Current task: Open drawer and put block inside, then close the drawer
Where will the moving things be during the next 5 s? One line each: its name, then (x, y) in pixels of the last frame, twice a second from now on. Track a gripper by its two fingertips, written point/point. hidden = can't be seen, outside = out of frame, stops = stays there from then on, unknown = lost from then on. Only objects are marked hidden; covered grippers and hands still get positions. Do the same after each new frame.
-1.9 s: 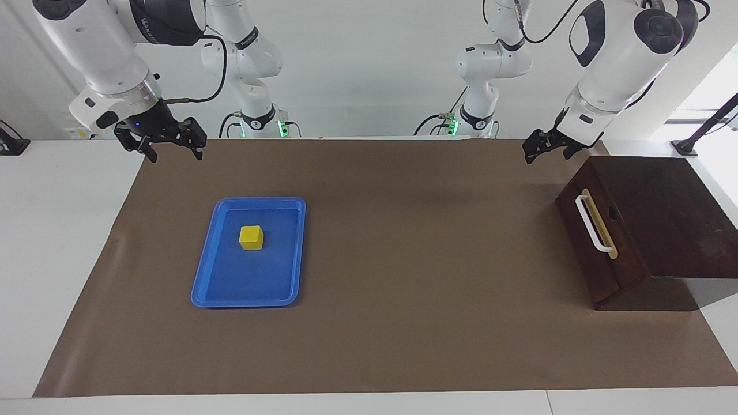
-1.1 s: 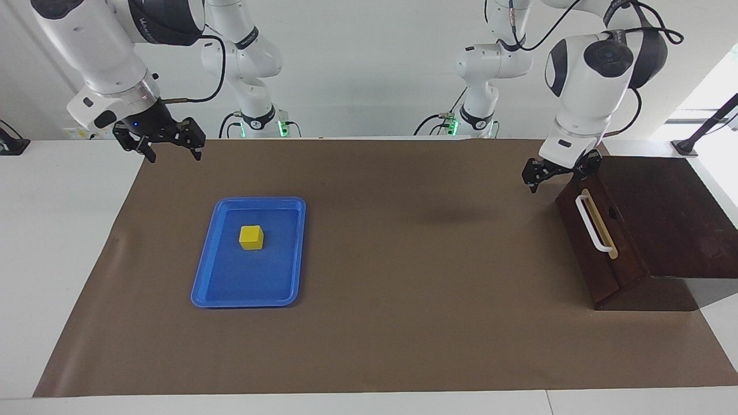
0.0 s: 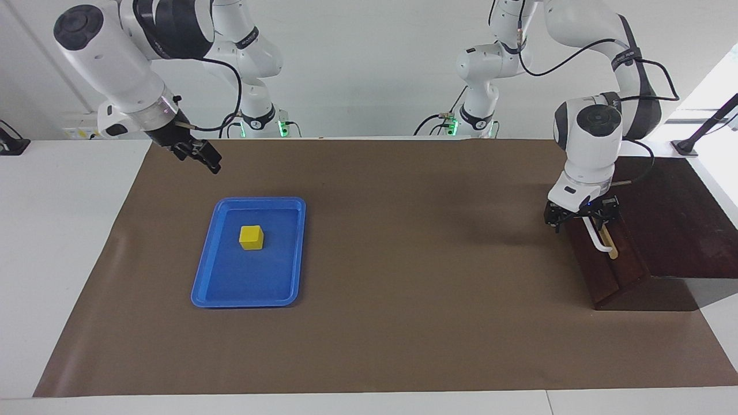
yellow block: (251, 237) (251, 237) (251, 237) (251, 237) (251, 237) (251, 237) (251, 239) (254, 241) (279, 236) (337, 221) (374, 213)
wooden drawer with white handle: (640, 227) (638, 227) (587, 227) (574, 227) stops
robot's left gripper: (560, 231)/(598, 228) (549, 234)/(586, 233) (488, 234)/(523, 232) (488, 228)/(524, 225) (487, 203)/(523, 193) (457, 191)/(477, 169) (447, 196)/(451, 169) (444, 206)/(443, 177) (437, 220)/(435, 191) (417, 228)/(414, 200) (402, 231)/(394, 205)
robot's right gripper: (202, 165)/(226, 182) (237, 198)/(239, 225) (242, 210)/(239, 239) (243, 220)/(241, 248) (248, 226)/(245, 254) (248, 225)/(246, 252) (251, 231)/(249, 248) (251, 235)/(250, 251) (301, 220)/(302, 238) (365, 205)/(368, 222) (372, 203)/(374, 221)

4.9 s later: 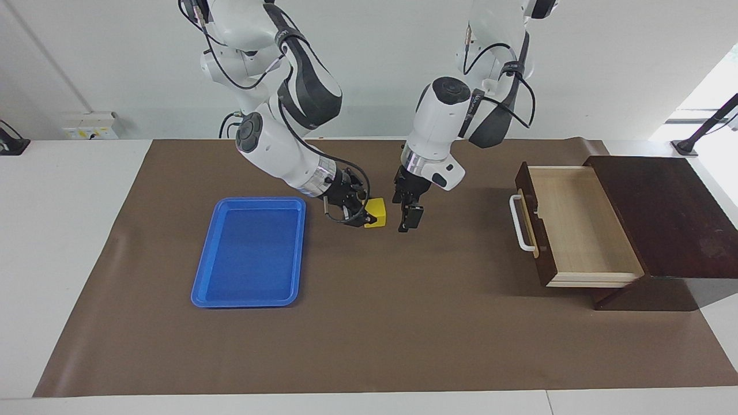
yellow block: (374, 213) (374, 213) (374, 213) (374, 214) (376, 220) (386, 221) (529, 197) (562, 206) (572, 213) (560, 217) (559, 218)
robot's left gripper: (403, 231)/(396, 204) (391, 228)/(382, 202) (387, 228)/(376, 203) (384, 227)/(376, 211) (384, 227)/(376, 212) (411, 229)/(406, 214) (538, 204)/(531, 186) (576, 212)/(575, 196) (583, 217)/(584, 199) (530, 217)/(535, 189) (530, 235)/(529, 207)
robot's right gripper: (371, 203)/(374, 221) (372, 204)/(374, 222) (372, 204)/(374, 222) (371, 205)/(374, 222) (370, 199)/(372, 226) (367, 198)/(369, 229) (333, 202)/(333, 235) (275, 194)/(285, 223) (217, 183)/(244, 200) (161, 165)/(202, 167) (155, 159)/(197, 157)

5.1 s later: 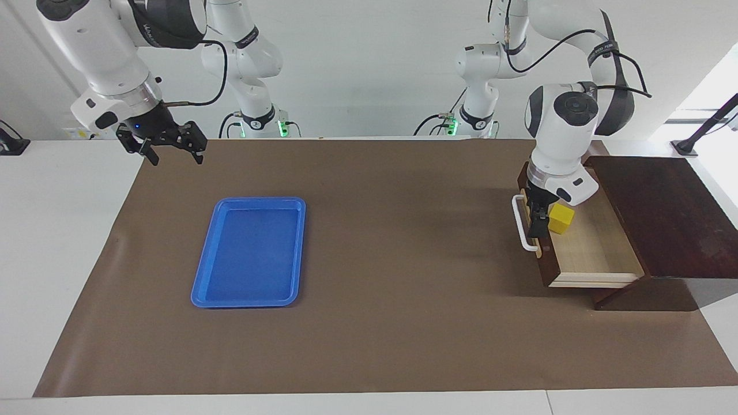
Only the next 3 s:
yellow block: (559, 218) (597, 219) hidden hidden hidden hidden hidden
wooden drawer with white handle: (575, 227) (611, 227) (640, 227) stops
robot's left gripper: (533, 235)/(531, 207) (576, 236)/(568, 207) (611, 235)/(602, 206) (581, 230)/(583, 202) (531, 177)/(560, 162) (528, 175)/(561, 167) (527, 169)/(561, 162)

